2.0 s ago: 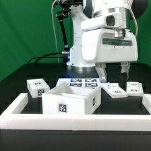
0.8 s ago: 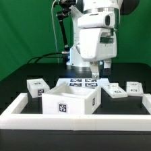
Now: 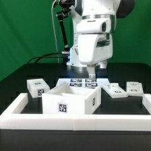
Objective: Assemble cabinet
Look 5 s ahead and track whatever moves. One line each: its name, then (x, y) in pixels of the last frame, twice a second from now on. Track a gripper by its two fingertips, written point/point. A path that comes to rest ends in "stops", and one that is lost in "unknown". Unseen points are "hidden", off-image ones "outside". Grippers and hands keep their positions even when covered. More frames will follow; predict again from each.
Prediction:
white cabinet body: (71, 100) (71, 100) (71, 100) (71, 100) (72, 99) (72, 98) (72, 98) (76, 99) (84, 100) (102, 102) (120, 104)
gripper: (94, 79)/(102, 75) (87, 82)/(96, 78) (86, 88)/(96, 82) (86, 99)/(97, 92) (88, 100)/(96, 93) (92, 97)/(92, 96) (92, 97)/(92, 96) (91, 97)/(91, 96) (96, 96)/(95, 96) (108, 98)/(108, 98) (127, 100)/(127, 99)

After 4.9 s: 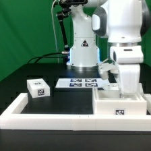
white cabinet body: (119, 104) (122, 104) (125, 104) (127, 104) stops
gripper: (125, 100)/(125, 99) (134, 99)/(134, 99) (133, 99)/(133, 98) (131, 91)/(128, 83) (128, 79)/(129, 73) (128, 80)/(129, 75) (134, 82)/(135, 76) (135, 87)/(135, 81) (134, 87)/(134, 83) (133, 87)/(133, 86) (133, 85)/(133, 84)

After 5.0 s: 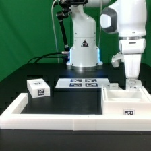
white cabinet door: (134, 86) (127, 80) (127, 79) (130, 81) (130, 82) (130, 82) (130, 82) (130, 82) (130, 82) (131, 82) (129, 83)
gripper: (133, 85)/(133, 84) (125, 76)/(125, 76) (124, 77)/(124, 76) (129, 78)/(129, 78) (129, 80)/(128, 79) (128, 79)/(128, 79) (129, 80)/(129, 79) (129, 80)/(128, 79) (128, 79)/(128, 79) (130, 79)/(129, 78) (128, 80)/(127, 80)

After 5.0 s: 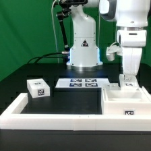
white cabinet door: (129, 83) (129, 82) (130, 82) (130, 81) (131, 84) (133, 89) (134, 90) (135, 91) (135, 93) (136, 95) (136, 96)
gripper: (128, 80)/(127, 80) (127, 80)/(127, 79) (128, 79)/(128, 78) (128, 78)/(128, 78) (128, 81)/(128, 81) (132, 86)/(132, 85) (132, 87)/(132, 86) (133, 89)/(133, 88) (135, 92)/(134, 92) (135, 94)/(134, 93) (135, 94)/(134, 92)

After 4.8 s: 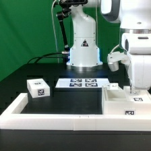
gripper: (135, 94)/(134, 93) (134, 92)/(131, 85) (127, 72)/(126, 66) (122, 72)/(120, 66) (122, 74)/(116, 68) (121, 76)/(112, 70) (121, 80)/(110, 75) (119, 86)/(109, 80) (119, 90)/(109, 82) (117, 89)/(111, 85) (114, 88)/(113, 87)

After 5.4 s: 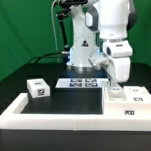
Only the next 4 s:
white cabinet door: (113, 88) (109, 80) (109, 81) (106, 80) (106, 80) (107, 80) (108, 80) (109, 81) (109, 82)
gripper: (112, 85)/(112, 85) (109, 78)/(108, 77) (108, 78)/(108, 77) (105, 77)/(105, 76) (106, 77)/(105, 76) (107, 76)/(107, 75) (108, 77)/(108, 77) (108, 78)/(108, 77) (109, 79)/(109, 78)

